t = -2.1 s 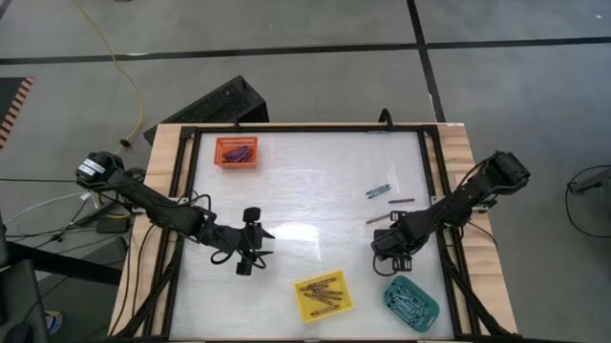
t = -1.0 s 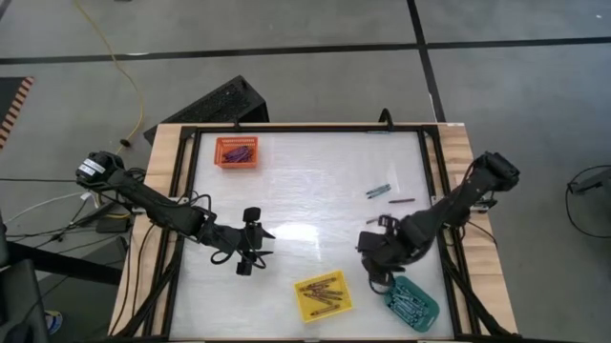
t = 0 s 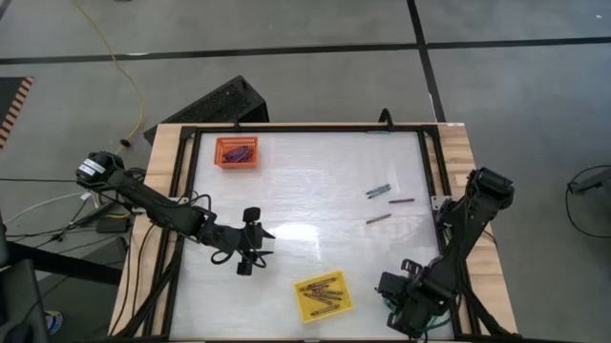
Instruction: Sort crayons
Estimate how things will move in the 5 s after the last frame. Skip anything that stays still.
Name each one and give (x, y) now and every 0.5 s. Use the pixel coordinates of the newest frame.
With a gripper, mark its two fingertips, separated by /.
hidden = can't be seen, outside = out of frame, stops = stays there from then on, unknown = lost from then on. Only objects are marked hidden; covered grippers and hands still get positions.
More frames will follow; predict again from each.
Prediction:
brown crayon: (378, 218) (378, 218) (378, 218) (378, 218) (378, 218) hidden hidden hidden hidden (341, 217) (321, 228)
left gripper: (276, 238)/(274, 252) (276, 238)/(274, 252) (276, 238)/(274, 252) (276, 238)/(274, 252) (276, 238)/(274, 253) (276, 239)/(274, 253) (276, 239)/(274, 253) (276, 239)/(274, 253) (279, 236)/(276, 249) (293, 232)/(291, 248) (301, 224)/(299, 240)
right gripper: (379, 288)/(377, 291) (382, 289)/(380, 292) (391, 292)/(388, 297) (402, 295)/(396, 304) (393, 278)/(388, 288) (379, 242)/(377, 253) (369, 213)/(370, 225) (375, 214)/(376, 223) (369, 216)/(369, 220) (340, 215)/(339, 219) (318, 226)/(318, 230)

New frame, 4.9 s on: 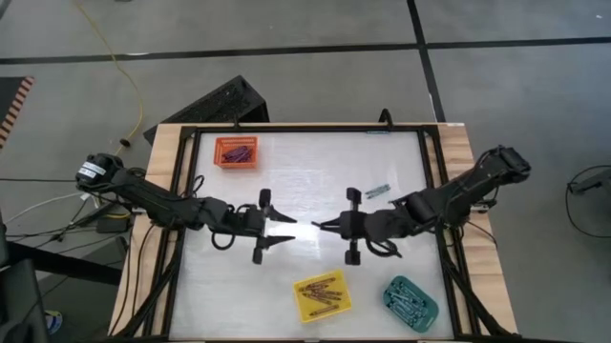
brown crayon: (322, 226) (316, 239) (317, 246) (317, 243) (311, 243) (290, 239) (270, 236) (267, 242) (288, 259) (300, 272) (312, 286)
left gripper: (298, 221)/(296, 237) (312, 236)/(311, 252) (315, 232)/(313, 249) (316, 236)/(315, 248) (310, 242)/(309, 245) (291, 239)/(291, 241) (273, 235)/(272, 238) (269, 241)/(268, 244) (287, 258)/(286, 261) (299, 271)/(298, 274) (311, 283)/(309, 287)
right gripper: (320, 224)/(320, 228) (310, 236)/(310, 240) (309, 244)/(309, 247) (309, 240)/(309, 244) (312, 242)/(312, 245) (315, 243)/(315, 247) (319, 244)/(318, 248) (328, 244)/(327, 248) (346, 242)/(344, 247) (356, 237)/(354, 243) (367, 232)/(365, 239)

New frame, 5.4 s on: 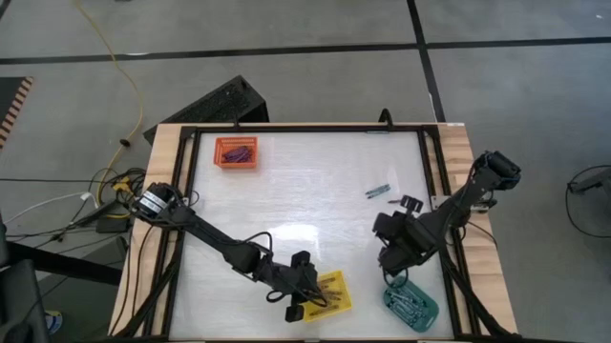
purple crayon: (401, 201) hidden hidden (401, 201) (401, 201) (401, 203) (393, 213) (384, 219) hidden hidden (322, 253)
left gripper: (321, 293)/(319, 297) (308, 298)/(305, 307) (297, 300)/(293, 313) (291, 291)/(286, 302) (289, 288)/(284, 299) (285, 290)/(281, 301) (284, 291)/(281, 303) (286, 289)/(282, 301) (287, 285)/(283, 297) (291, 272)/(288, 284) (300, 255)/(298, 268)
right gripper: (375, 228)/(373, 235) (375, 215)/(375, 225) (378, 203)/(380, 214) (390, 193)/(392, 205) (396, 195)/(397, 204) (397, 201)/(397, 206) (389, 210)/(388, 214) (375, 219)/(374, 223) (354, 233)/(354, 237) (339, 247)/(339, 250) (320, 251)/(320, 254)

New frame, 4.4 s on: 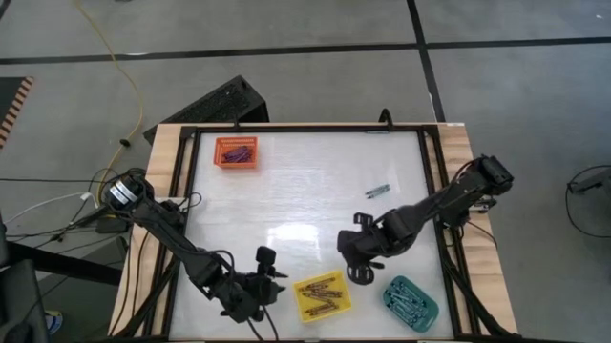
purple crayon: hidden (325, 252) (314, 256) (307, 256) (305, 254) (305, 252) (301, 242) hidden hidden hidden hidden
left gripper: (289, 276)/(286, 288) (298, 255)/(296, 268) (306, 252)/(305, 267) (310, 249)/(309, 263) (309, 250)/(309, 258) (309, 252)/(309, 256) (305, 241)/(305, 245) (289, 212)/(289, 217) (266, 177)/(266, 181) (245, 148)/(245, 152) (237, 147)/(238, 152)
right gripper: (343, 246)/(343, 250) (322, 251)/(322, 253) (312, 254)/(311, 258) (305, 254)/(305, 259) (303, 252)/(303, 256) (303, 250)/(303, 256) (315, 235)/(313, 247) (331, 225)/(327, 240) (344, 224)/(340, 238) (356, 220)/(351, 233) (364, 205)/(360, 219)

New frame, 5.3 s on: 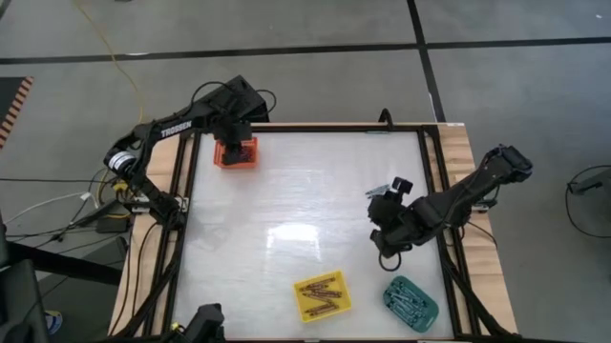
teal crayon: (377, 190) (377, 190) hidden hidden hidden hidden hidden hidden hidden (361, 228) (367, 259)
left gripper: (237, 145)/(240, 155) (245, 145)/(248, 156) (281, 180)/(282, 192) (284, 195)/(283, 207) (288, 209)/(285, 221) (290, 219)/(285, 230) (290, 220)/(285, 231) (290, 220)/(284, 232) (290, 220)/(284, 232) (292, 221)/(287, 232) (302, 223)/(297, 233)
right gripper: (371, 201)/(368, 215) (370, 194)/(369, 210) (373, 187)/(373, 200) (374, 186)/(374, 198) (374, 185)/(375, 196) (374, 185)/(376, 194) (374, 187)/(375, 193) (372, 191)/(373, 195) (365, 204)/(365, 208) (358, 225)/(358, 229) (365, 256)/(364, 260)

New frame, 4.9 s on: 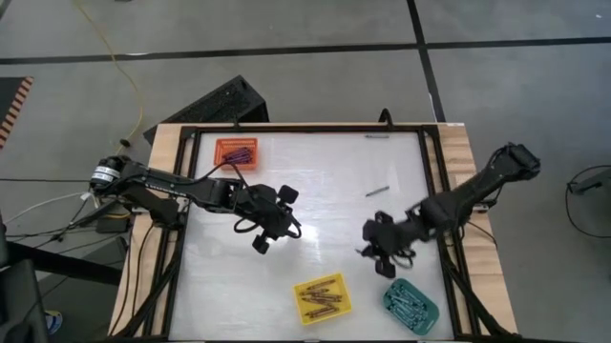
teal crayon: (366, 253) (373, 282) hidden hidden hidden hidden hidden (410, 309) stops
left gripper: (301, 225)/(295, 236) (309, 213)/(305, 222) (318, 210)/(315, 219) (325, 208)/(321, 217) (323, 209)/(320, 218) (321, 213)/(318, 221) (318, 222)/(315, 230) (316, 230)/(311, 238) (314, 235)/(309, 242) stops
right gripper: (363, 251)/(362, 254) (372, 279)/(370, 283) (395, 295)/(392, 299) (413, 307)/(409, 311) (414, 303)/(409, 310) (409, 285)/(404, 294) (394, 243)/(392, 253) (380, 202)/(381, 213) (375, 186)/(377, 197) stops

